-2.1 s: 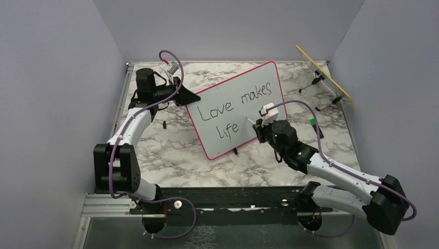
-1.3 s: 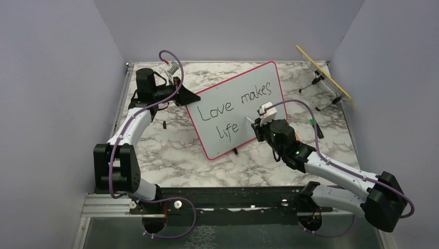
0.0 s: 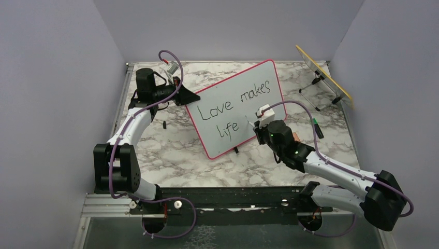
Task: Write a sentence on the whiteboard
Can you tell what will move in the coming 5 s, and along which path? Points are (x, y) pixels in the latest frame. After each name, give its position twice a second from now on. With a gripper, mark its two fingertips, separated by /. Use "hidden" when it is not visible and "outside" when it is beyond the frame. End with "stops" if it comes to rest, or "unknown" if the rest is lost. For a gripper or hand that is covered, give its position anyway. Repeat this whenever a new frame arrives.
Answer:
robot's right gripper: (254, 127)/(256, 126) (252, 121)/(254, 121) (253, 121)/(254, 120) (254, 124)/(255, 123) (254, 124)/(255, 123) (254, 121)/(255, 120) (255, 120)/(257, 120) (257, 119)/(259, 118) (257, 118)/(259, 118) (259, 119)/(261, 118) (259, 121)/(260, 121)

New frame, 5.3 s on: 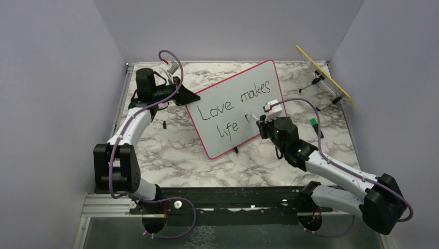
white marker pen: (260, 122) (260, 122) (262, 123) (264, 123) (265, 121) (265, 119) (263, 119) (264, 123) (266, 124) (267, 119) (266, 113)
robot's right gripper: (258, 121)/(260, 120) (258, 121)/(260, 120) (260, 126)/(262, 125) (262, 123)/(263, 122) (265, 117)/(266, 117) (263, 117)/(265, 116) (261, 118)/(262, 117) (262, 123)/(263, 122) (265, 123)/(267, 122) (267, 117)/(268, 116) (266, 110)/(267, 110)

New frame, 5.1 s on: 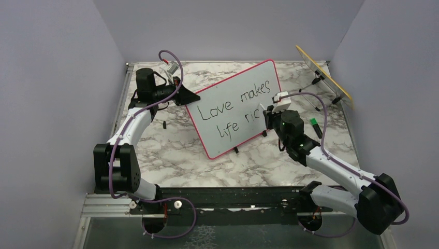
white marker pen: (266, 112) (267, 117) (268, 122) (268, 123) (268, 118) (268, 116) (269, 119) (271, 120) (271, 118) (270, 116) (267, 115)
robot's right gripper: (265, 110)/(267, 110) (265, 113)/(267, 113) (267, 122)/(269, 122) (267, 122)/(269, 122) (266, 117)/(267, 117) (266, 114)/(268, 113) (268, 116)/(270, 116) (270, 120)/(271, 119) (274, 118)/(275, 118) (269, 114)/(271, 114) (266, 113)/(268, 113)

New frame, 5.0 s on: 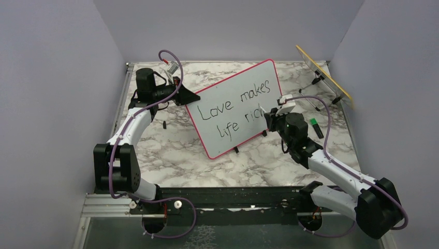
white marker pen: (267, 115) (266, 112) (267, 114) (267, 116) (267, 118) (270, 119) (275, 119) (275, 118) (279, 116) (286, 113) (289, 112)
robot's left gripper: (199, 96)/(200, 97) (199, 96)/(200, 97) (199, 96)/(200, 97) (199, 96)/(200, 97) (199, 96)/(200, 97) (199, 96)/(200, 97) (199, 96)/(200, 97) (199, 96)/(200, 96) (199, 95)/(199, 96) (184, 84)/(196, 86) (155, 89)/(175, 86)
robot's right gripper: (266, 113)/(268, 113) (265, 111)/(267, 110) (266, 112)/(267, 112) (266, 115)/(268, 114) (267, 117)/(268, 117) (270, 116)/(271, 115) (274, 119)/(276, 118) (273, 117)/(275, 117) (279, 114)/(280, 114) (286, 111)/(287, 111) (290, 111)/(292, 110)

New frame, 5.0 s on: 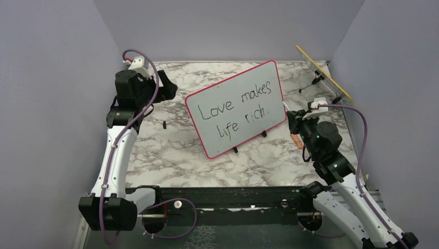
white marker pen: (289, 112) (293, 112) (293, 112) (294, 112) (293, 112) (286, 110) (271, 111) (252, 115) (243, 118) (238, 122) (235, 125)
robot's left gripper: (155, 89)/(175, 86) (148, 120)/(165, 114) (159, 126)/(167, 123) (163, 126)/(167, 125) (166, 125)/(166, 125) (161, 108)/(161, 108) (168, 103)/(168, 103) (195, 121)/(195, 121) (205, 131)/(205, 131) (210, 131)/(210, 131) (211, 130)/(211, 130)
robot's right gripper: (290, 111)/(291, 110) (293, 111)/(295, 111) (293, 111)/(295, 111) (293, 111)/(295, 110) (293, 111)/(295, 111) (286, 110)/(288, 110) (265, 109)/(266, 108) (250, 116)/(251, 114) (243, 117)/(243, 116) (237, 125)/(237, 124) (236, 127)/(236, 125)

